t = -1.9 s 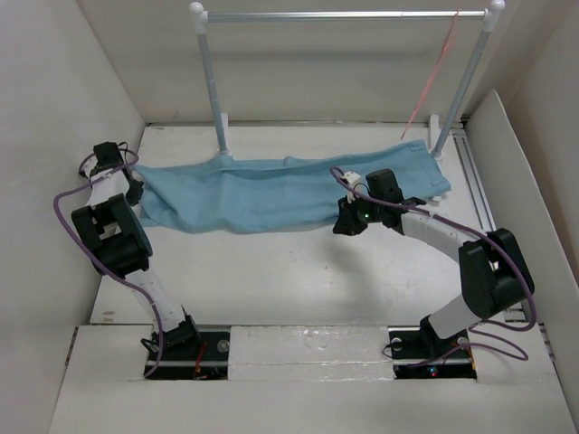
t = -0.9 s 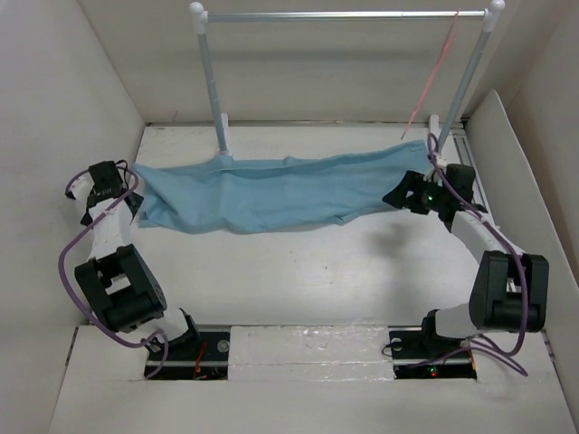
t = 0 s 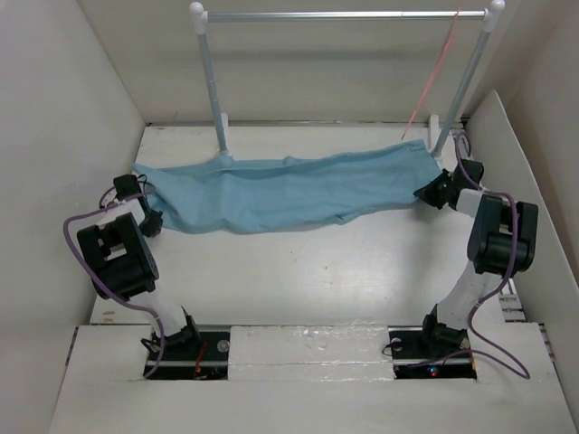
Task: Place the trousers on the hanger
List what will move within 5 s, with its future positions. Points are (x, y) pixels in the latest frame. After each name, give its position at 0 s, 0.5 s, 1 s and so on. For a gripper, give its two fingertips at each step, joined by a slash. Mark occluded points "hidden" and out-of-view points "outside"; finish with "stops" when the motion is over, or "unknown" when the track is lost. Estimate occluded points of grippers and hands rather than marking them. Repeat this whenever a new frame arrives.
light blue trousers: (291, 192) (309, 208) (318, 217) (326, 224) stops
robot's left gripper: (157, 232)/(158, 230) (147, 228)/(149, 226) (146, 232)/(148, 228) (162, 223)/(169, 212) (171, 221)/(175, 212) (168, 211)/(172, 202) (167, 198)/(169, 194) (171, 207)/(175, 199) (156, 185)/(157, 182) (148, 235)/(158, 214) (185, 189)/(199, 174)
robot's right gripper: (417, 193)/(417, 193) (448, 230)/(448, 230) (457, 247)/(478, 269) (408, 225)/(408, 225) (391, 245)/(404, 244) (388, 246)/(402, 243) (383, 245)/(397, 241) (374, 248)/(387, 242) (366, 247)/(378, 241) (364, 244)/(376, 238) (372, 240)/(372, 240)

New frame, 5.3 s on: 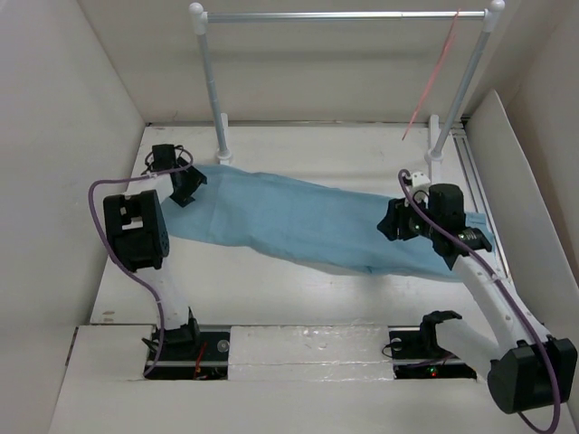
light blue trousers: (322, 225) (303, 231) (291, 236) (293, 237) (316, 236) (338, 234) (335, 237) (314, 246) (309, 250) (304, 250) (290, 250)
robot's left gripper: (192, 199)/(204, 184) (141, 242)/(145, 222) (225, 202)/(239, 188) (224, 235)/(240, 223) (228, 253)/(246, 243) (308, 263)/(328, 262) (245, 218)/(265, 210) (195, 197)/(213, 183) (193, 191)/(212, 177) (259, 254)/(277, 245) (237, 228)/(239, 226)
robot's right gripper: (378, 226)/(390, 222) (415, 228)/(444, 235) (446, 244)/(467, 266) (456, 243)/(458, 246) (499, 193)/(499, 193) (530, 140)/(530, 140) (394, 147)/(394, 147) (271, 194)/(271, 194) (256, 242)/(270, 229) (386, 243)/(388, 243) (378, 174)/(397, 169)

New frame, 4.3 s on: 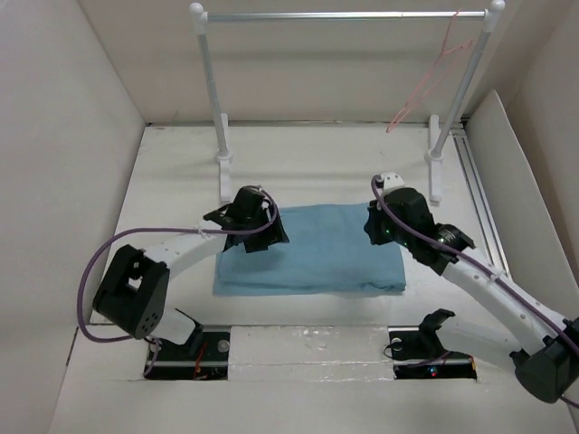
light blue trousers: (309, 250) (295, 250) (281, 250) stops
pink wire hanger: (432, 72) (432, 72) (432, 72) (432, 72) (420, 63) (409, 59) (402, 87) (381, 147) (376, 171) (374, 184) (371, 224)
robot's left gripper: (267, 245)/(287, 239) (229, 245)/(243, 233) (248, 178)/(251, 177) (239, 196)/(242, 196) (245, 206)/(252, 204) (256, 177)/(273, 173) (298, 119)/(318, 118) (350, 140)/(374, 142) (355, 146)/(369, 146) (365, 156)/(368, 156) (365, 210)/(368, 209)
robot's right gripper: (366, 227)/(366, 227) (378, 226)/(390, 224) (423, 83)/(447, 81) (403, 89)/(416, 88) (396, 96)/(396, 96) (388, 91)/(388, 91) (381, 128)/(381, 128) (366, 188)/(366, 188) (367, 204)/(367, 204) (370, 215)/(370, 215) (383, 233)/(390, 230)

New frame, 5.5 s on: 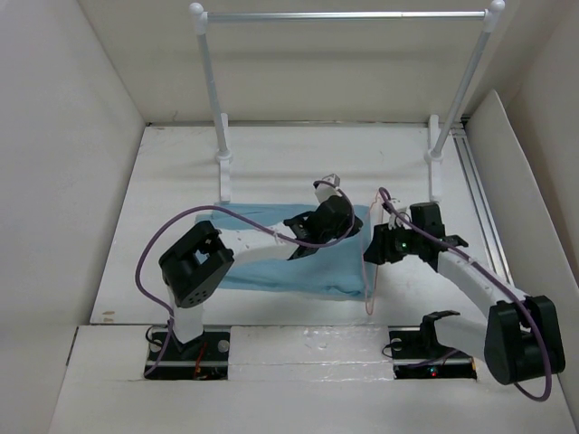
light blue trousers: (281, 250) (282, 250) (283, 250) (314, 245) (324, 244) (322, 241) (319, 231) (316, 207) (324, 213) (328, 203) (357, 149)
pink wire hanger: (370, 250) (367, 255) (366, 254) (330, 238) (318, 237) (318, 239) (316, 214) (314, 183) (318, 181) (332, 165) (373, 103)
robot's left gripper: (359, 222)/(362, 221) (355, 231)/(357, 230) (350, 229)/(353, 228) (311, 214)/(313, 213) (304, 213)/(307, 213) (312, 215)/(315, 215) (314, 184)/(317, 184) (311, 146)/(314, 146) (316, 146)/(319, 146) (316, 120)/(343, 119) (265, 84)/(305, 85)
robot's right gripper: (362, 257)/(371, 254) (360, 259)/(372, 258) (368, 249)/(368, 249) (401, 242)/(401, 242) (406, 241)/(406, 241) (402, 241)/(402, 241) (376, 208)/(399, 199) (306, 212)/(326, 196) (288, 210)/(292, 207) (299, 195)/(299, 195) (346, 110)/(346, 110)

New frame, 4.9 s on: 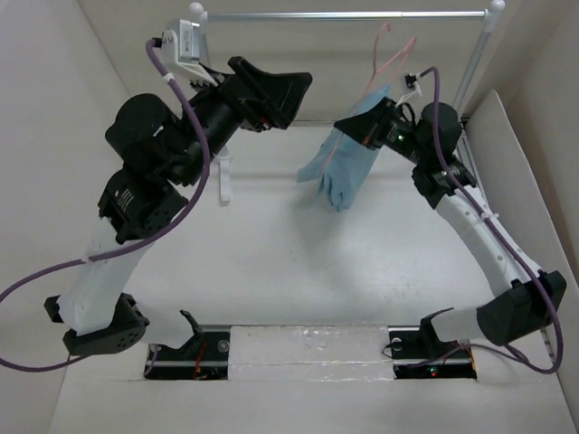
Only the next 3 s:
light blue trousers: (348, 152) (396, 137) (404, 137) (408, 139) (423, 132) (423, 128) (423, 127)
pink wire hanger: (364, 110) (417, 71) (433, 71) (443, 73) (459, 77) (453, 77) (453, 77)
robot's left gripper: (269, 71)/(309, 72) (277, 171)/(314, 172) (272, 182)/(308, 181) (273, 184)/(309, 182) (267, 180)/(304, 177) (269, 162)/(308, 161) (263, 196)/(300, 197)
robot's right gripper: (338, 120)/(338, 120) (380, 83)/(380, 83) (405, 84)/(405, 84) (419, 81)/(421, 85) (432, 78)/(444, 89) (455, 122)/(484, 134) (407, 224)/(435, 230)

